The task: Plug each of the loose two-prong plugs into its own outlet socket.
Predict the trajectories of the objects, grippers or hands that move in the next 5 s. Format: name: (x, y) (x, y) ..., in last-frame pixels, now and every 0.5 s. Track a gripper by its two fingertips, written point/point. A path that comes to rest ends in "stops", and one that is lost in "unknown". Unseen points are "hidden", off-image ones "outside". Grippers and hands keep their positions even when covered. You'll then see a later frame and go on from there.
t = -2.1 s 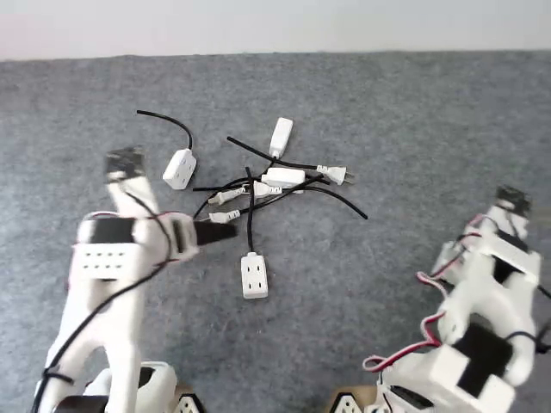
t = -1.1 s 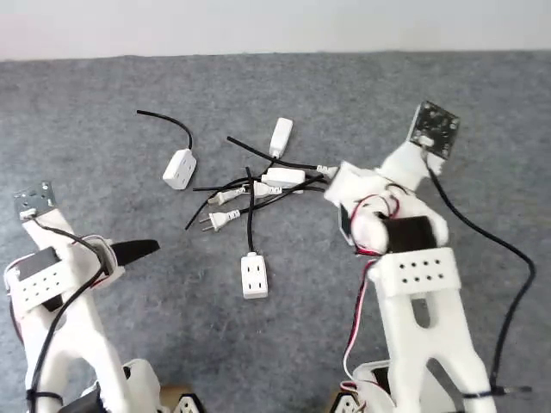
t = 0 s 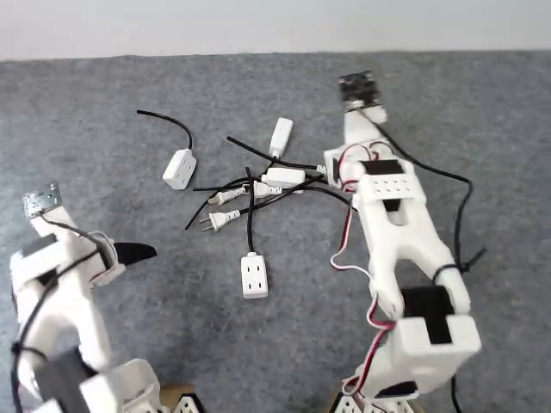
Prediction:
white two-prong plug with black cord: (332, 174) (332, 174) (332, 174) (331, 175) (335, 174) (356, 178) (360, 203) (355, 245) (350, 268) (347, 276) (346, 276)
left gripper: (157, 252)/(72, 284) (159, 255)/(74, 284) (161, 256)/(76, 284) (162, 256)/(76, 284) (162, 257)/(77, 284) stops
right gripper: (341, 188)/(376, 182) (328, 183)/(355, 169) (325, 183)/(343, 166) (325, 182)/(339, 169) (329, 180)/(341, 169) (350, 183)/(362, 173) (354, 207)/(368, 200) (348, 250)/(363, 243) (344, 272)/(358, 265) (340, 279)/(355, 271) (339, 282)/(356, 270)

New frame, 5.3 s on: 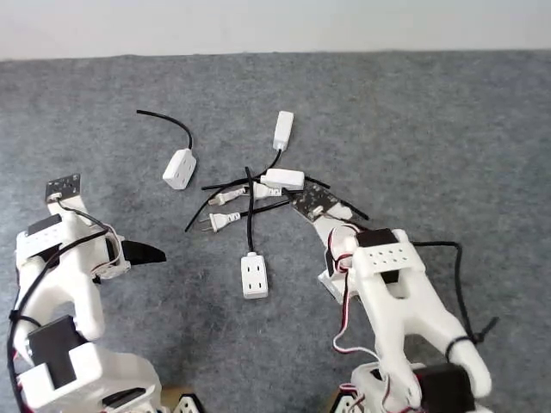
white two-prong plug with black cord: (346, 277) (346, 277) (345, 277) (344, 276) (339, 278) (316, 266) (288, 272) (263, 299) (247, 313) (241, 300) (230, 262)
left gripper: (167, 258)/(82, 282) (167, 258)/(82, 282) (167, 258)/(82, 282) (167, 258)/(82, 282) (168, 259)/(82, 282) (185, 271)/(100, 278) (202, 291)/(118, 278) (210, 313)/(128, 282) (216, 329)/(135, 286) (218, 337)/(136, 291) (219, 330)/(135, 290)
right gripper: (339, 284)/(357, 268) (339, 284)/(357, 270) (339, 284)/(354, 271) (337, 282)/(350, 271) (331, 283)/(346, 273) (306, 263)/(323, 252) (275, 266)/(291, 253) (247, 296)/(260, 281) (230, 311)/(241, 295) (226, 298)/(237, 282) (217, 259)/(232, 246)

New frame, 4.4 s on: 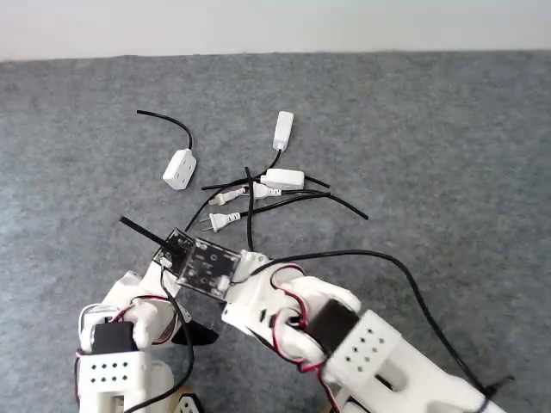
white two-prong plug with black cord: (245, 308) (226, 267) (245, 243) (240, 271) (236, 300) (236, 296) (235, 286) (242, 275) (248, 264) (252, 259) (255, 260)
left gripper: (218, 337)/(136, 291) (219, 336)/(136, 291) (220, 305)/(129, 286) (217, 287)/(124, 287) (210, 276)/(118, 282) (198, 232)/(109, 258) (214, 224)/(124, 242) (209, 231)/(121, 249) (204, 239)/(118, 255) (181, 234)/(102, 250) (182, 236)/(104, 251)
right gripper: (229, 306)/(240, 290) (213, 265)/(226, 250) (234, 234)/(255, 227) (227, 268)/(245, 257) (222, 302)/(235, 287) (222, 296)/(235, 282) (222, 284)/(237, 272) (228, 268)/(245, 259) (235, 253)/(254, 245) (239, 245)/(261, 238) (245, 247)/(265, 241)

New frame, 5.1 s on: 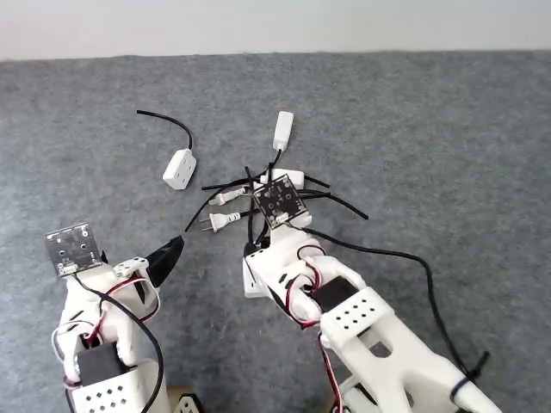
white two-prong plug with black cord: (256, 261) (257, 263) (257, 264) (256, 266) (255, 268) (254, 272) (239, 275) (253, 264) (267, 253) (330, 255) (467, 277)
white outlet socket with black cord: (255, 273) (256, 273) (256, 273) (256, 274) (256, 274) (258, 281) (255, 277) (275, 271) (296, 265) (308, 262) hidden
right gripper: (246, 248)/(266, 242) (248, 250)/(267, 244) (249, 256)/(266, 249) (248, 264)/(264, 255) (248, 271)/(262, 261) (249, 276)/(263, 264) (241, 289)/(262, 268) (263, 280)/(282, 263) (285, 271)/(303, 258) (298, 266)/(315, 256) outside

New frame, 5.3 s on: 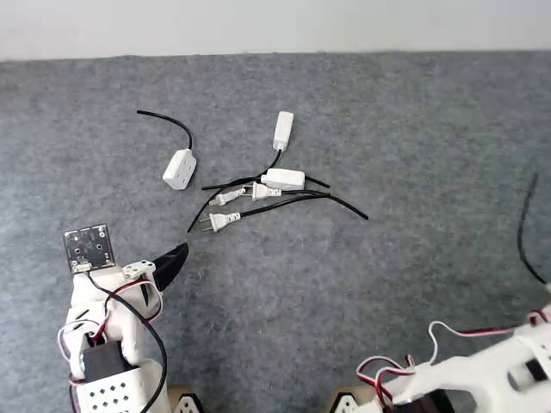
white two-prong plug with black cord: (549, 291) (549, 293) (549, 302) (548, 310) stops
left gripper: (187, 244)/(108, 257) (191, 256)/(110, 265) (190, 258)/(106, 272) (197, 243)/(112, 259) (227, 211)/(141, 215) (257, 212)/(176, 195) (255, 210)/(175, 195) (245, 207)/(165, 200) (201, 203)/(118, 219) (163, 200)/(86, 237) (163, 199)/(86, 236)
right gripper: outside outside outside outside (522, 337)/(542, 368) (487, 327)/(511, 352) (459, 289)/(491, 307) (433, 243)/(475, 255) (393, 227)/(436, 231) (325, 236)/(363, 222) (302, 210)/(337, 193)

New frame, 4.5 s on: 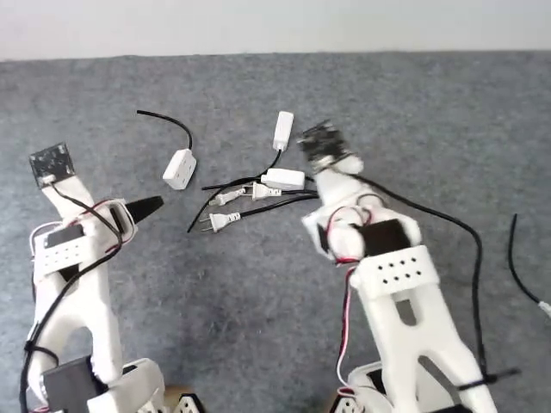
white outlet socket with black cord: (282, 179) (282, 179) (282, 179) (282, 182) (273, 208) (275, 199) (275, 198) (275, 198) (277, 201) (284, 208) (291, 214)
white two-prong plug with black cord: (224, 220) (224, 220) (224, 220) (224, 220) (219, 229) stops
white two-prong plug with black cord: (266, 191) (266, 191) (266, 191) (265, 192) (254, 214) stops
right gripper: (325, 236)/(363, 222) (302, 210)/(337, 193) (292, 189)/(322, 172) (285, 186)/(310, 167) (277, 201)/(300, 181) (274, 217)/(296, 194) (283, 210)/(305, 189) (275, 208)/(293, 190) (277, 210)/(290, 194) (282, 218)/(297, 201) (288, 225)/(303, 209)

